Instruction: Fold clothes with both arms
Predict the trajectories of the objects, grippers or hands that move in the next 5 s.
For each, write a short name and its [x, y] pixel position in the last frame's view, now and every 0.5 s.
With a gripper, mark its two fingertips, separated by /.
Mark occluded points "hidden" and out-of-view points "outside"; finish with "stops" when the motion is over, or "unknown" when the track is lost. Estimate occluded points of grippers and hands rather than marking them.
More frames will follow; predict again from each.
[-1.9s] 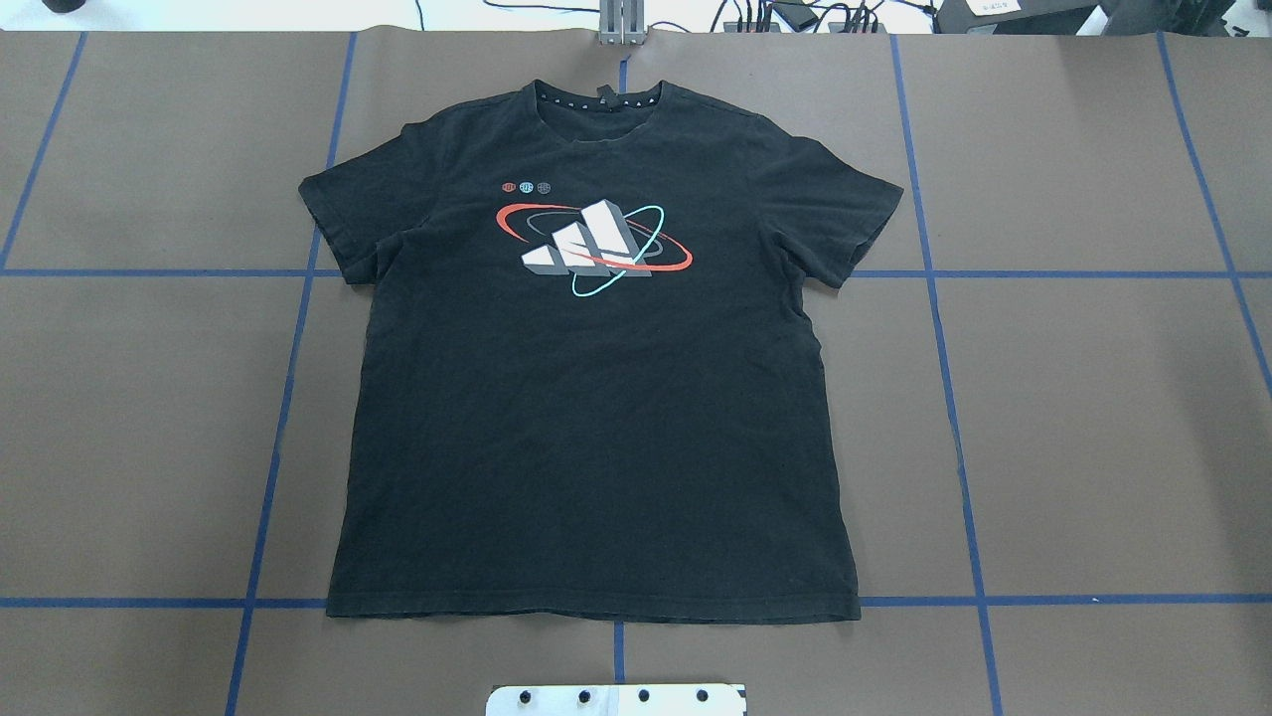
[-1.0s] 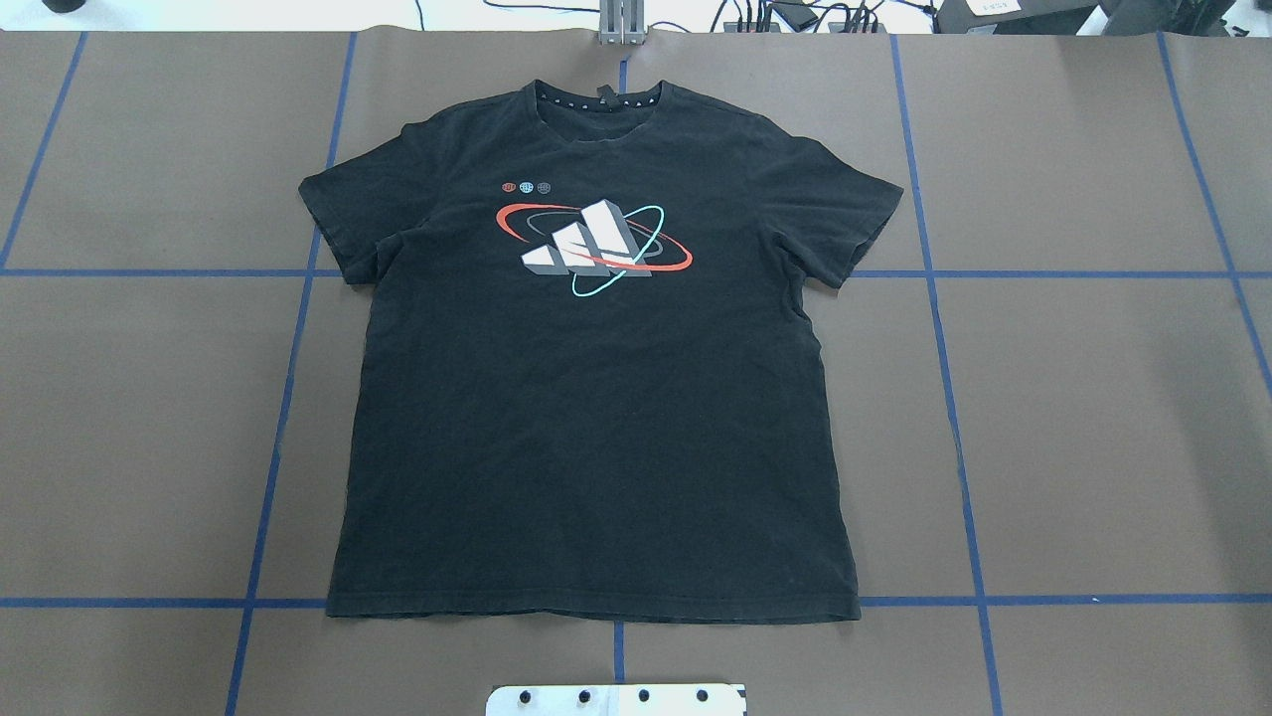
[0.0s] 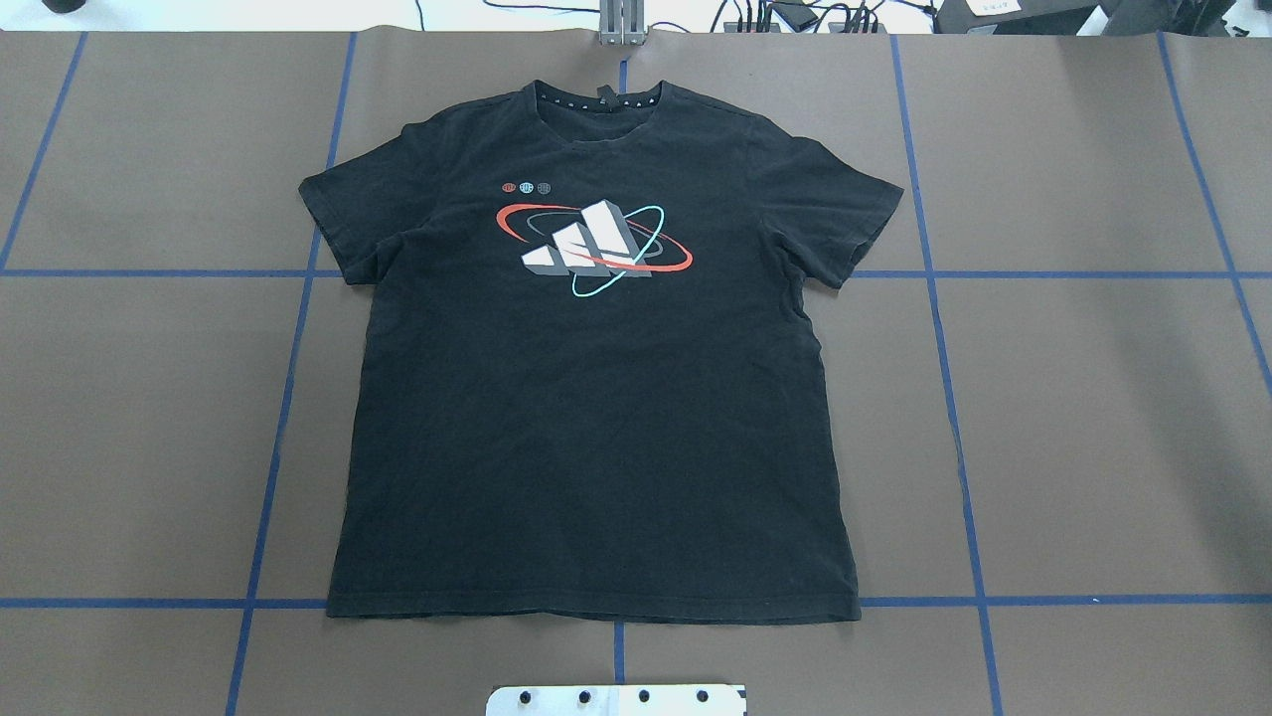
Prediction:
robot's right gripper: outside outside [1081, 155]/[1153, 142] [933, 164]/[997, 163] [875, 183]/[933, 186] [852, 178]/[904, 181] [863, 184]/[912, 187] [876, 184]/[890, 185] [874, 175]/[875, 175] [829, 161]/[830, 161] [739, 158]/[740, 158]

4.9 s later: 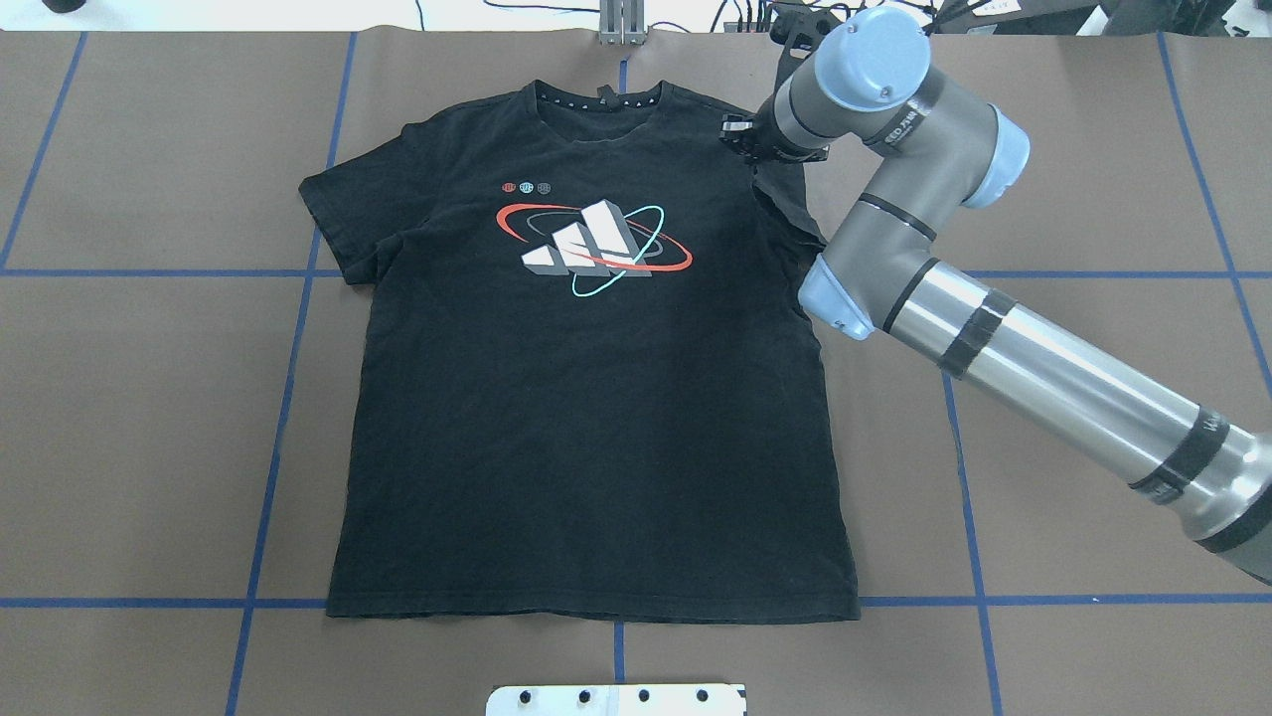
robot's left gripper: outside outside outside outside outside outside/[60, 99] [179, 132]/[243, 134] [268, 168]/[328, 170] [284, 177]/[330, 179] stops
robot's right gripper: [752, 159]/[753, 159] [702, 158]/[704, 158] [689, 154]/[690, 155] [656, 154]/[687, 161] [647, 136]/[715, 151] [762, 168]/[837, 173] [965, 217]/[1043, 210] [1039, 234]/[1117, 222] stops

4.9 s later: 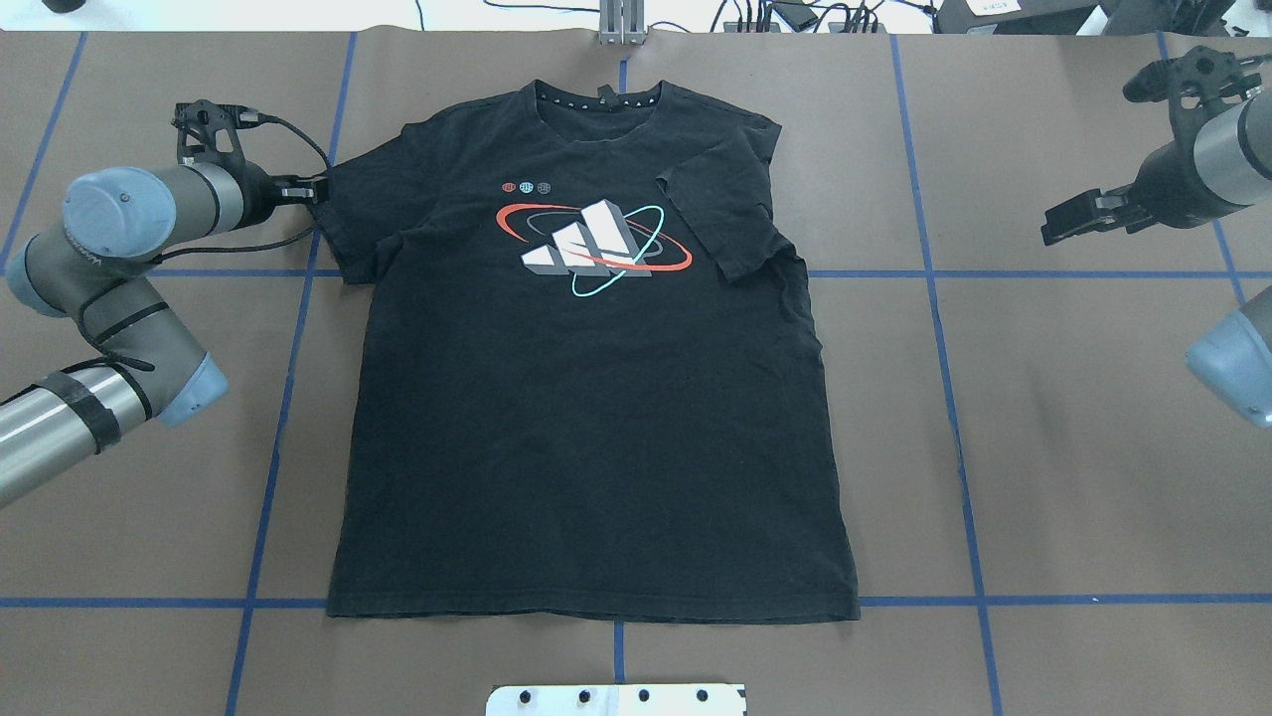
robot's left gripper: [290, 183]/[327, 185] [291, 184]/[325, 187] [299, 185]/[321, 187] [311, 184]/[314, 184] [332, 166]/[332, 166] [399, 122]/[399, 122] [480, 138]/[480, 138] [522, 157]/[522, 157] [524, 159]/[524, 159] [516, 155]/[550, 146] [458, 177]/[528, 173]
robot's right gripper: [1047, 237]/[1123, 225] [1047, 236]/[1123, 225] [1047, 236]/[1123, 225] [1047, 235]/[1124, 224] [1047, 235]/[1124, 224] [1047, 235]/[1124, 224] [1048, 235]/[1125, 225] [1048, 236]/[1125, 225] [1047, 235]/[1124, 224] [1045, 233]/[1122, 223] [1013, 233]/[1091, 236]

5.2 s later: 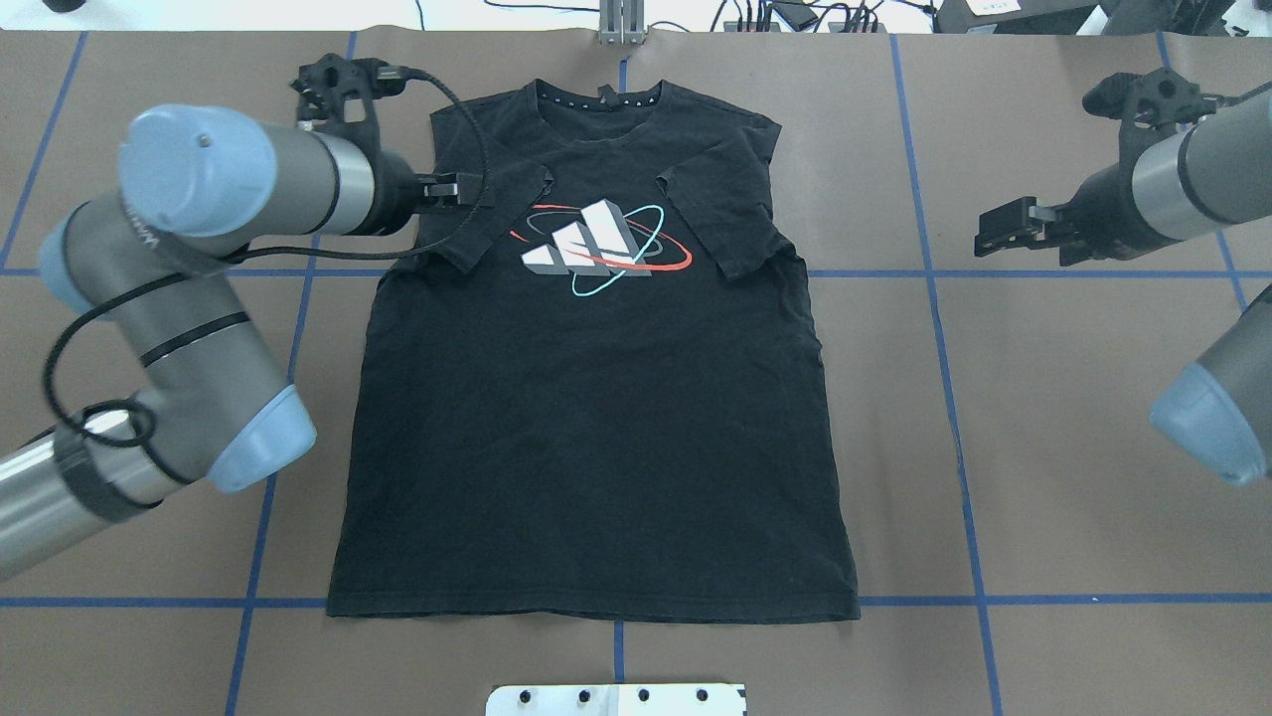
robot's left gripper: [417, 201]/[490, 198] [356, 313]/[430, 313] [344, 470]/[418, 472] [319, 573]/[396, 576] [308, 585]/[384, 588] [315, 589]/[378, 591] [323, 594]/[372, 596] [326, 597]/[370, 599] [327, 598]/[367, 599] [322, 598]/[361, 600] [323, 600]/[356, 602]
robot's right gripper: [979, 249]/[1058, 257] [889, 348]/[970, 360] [907, 476]/[993, 481] [910, 497]/[997, 500] stops

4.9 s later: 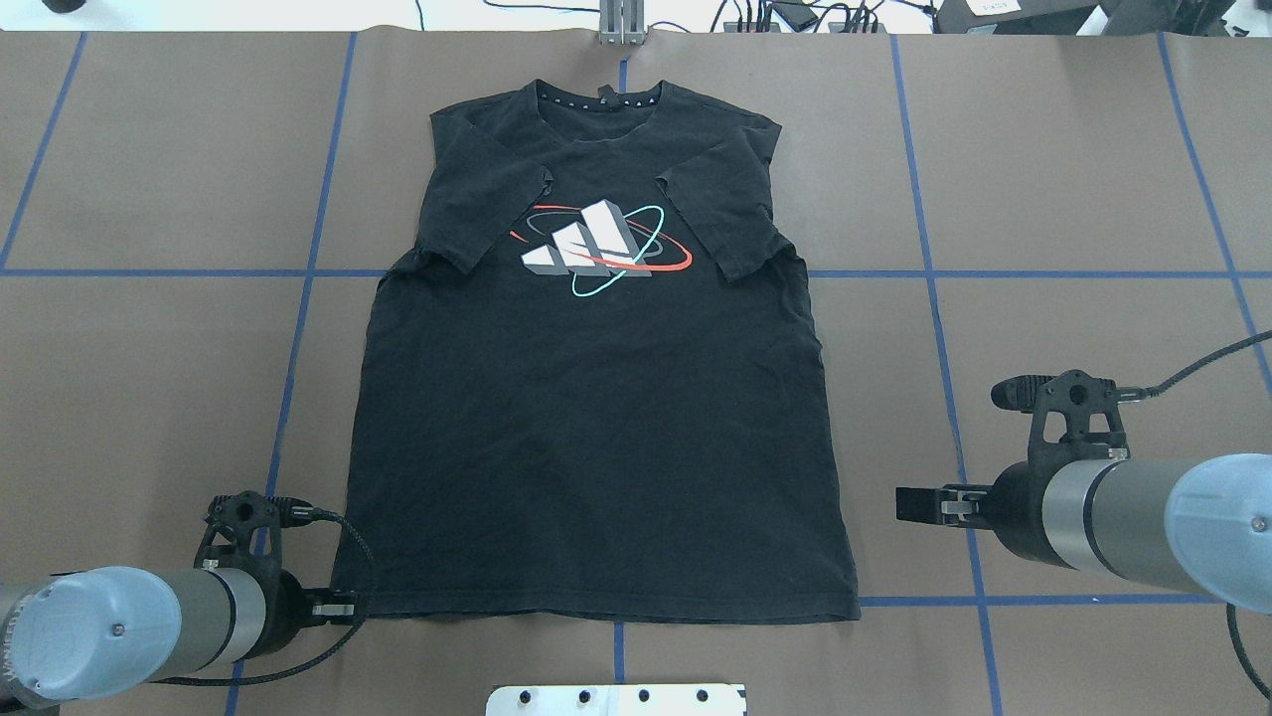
robot's left gripper: [323, 599]/[356, 601] [328, 611]/[354, 612] [338, 613]/[344, 614] [343, 612]/[344, 612] [347, 612]/[348, 612] [350, 613]/[350, 613] [351, 613]/[351, 613] [352, 614]/[352, 614] [351, 614]/[352, 614] [353, 614]/[353, 614] [347, 638]/[347, 638]
robot's right gripper: [904, 501]/[990, 503] [906, 502]/[992, 504] [906, 502]/[992, 504] [890, 515]/[975, 518] [844, 583]/[927, 584] [822, 594]/[896, 596] [829, 595]/[876, 597] [835, 598]/[864, 599] [835, 604]/[862, 604] [847, 605]/[849, 605] [848, 599]/[849, 599]

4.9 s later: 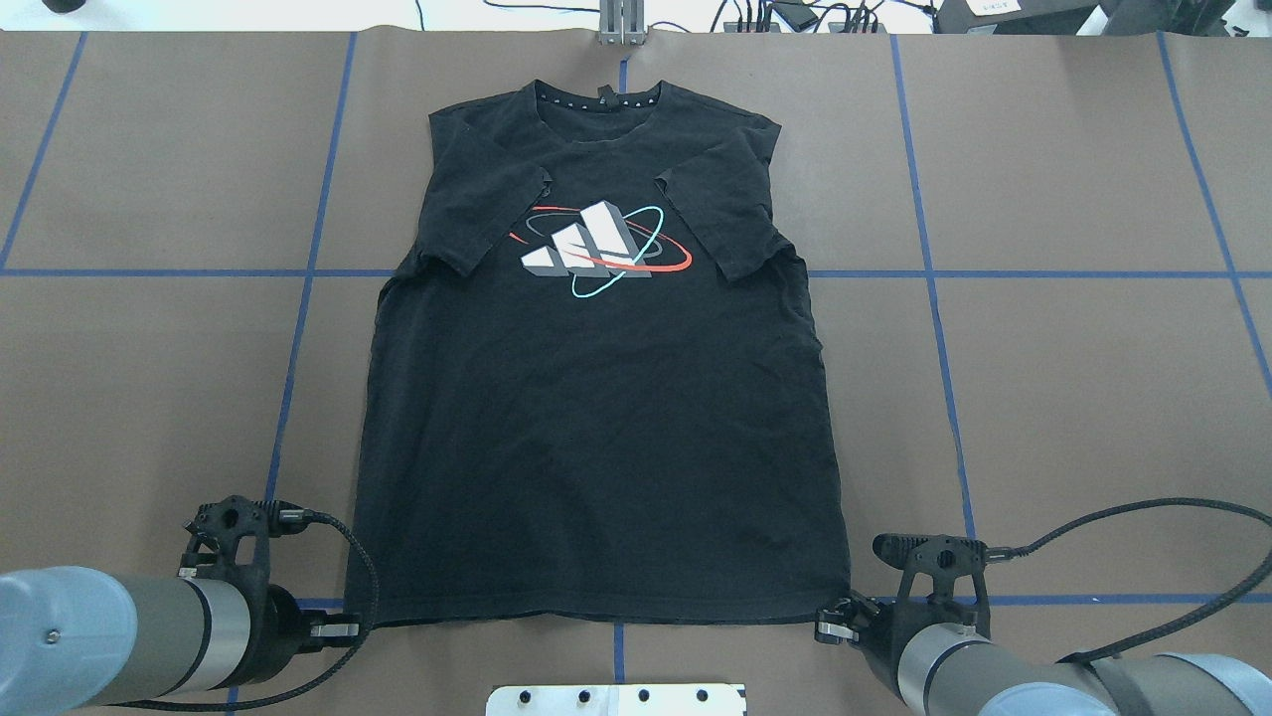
black printed T-shirt: [598, 370] [597, 415] [597, 461] [595, 465] [593, 407] [592, 362] [591, 344] [590, 333] [591, 323] [592, 314] [589, 308]
robot's left gripper: [351, 628]/[351, 628] [311, 674]/[311, 674] outside [299, 659]/[299, 659] [336, 458]/[336, 458] [332, 323]/[333, 323] [332, 263]/[333, 263] [359, 227]/[359, 227] [370, 200]/[371, 200] [373, 189]/[373, 189] [378, 198]/[378, 198]
robot's right gripper: [845, 600]/[847, 600] [892, 622]/[894, 622] [913, 699]/[915, 699] [897, 640]/[899, 640] [833, 496]/[835, 497] [856, 393]/[858, 394] [843, 294]/[845, 294] [823, 225]/[824, 225] [810, 179]/[812, 179] [805, 169]/[806, 170] [807, 179]/[809, 179]

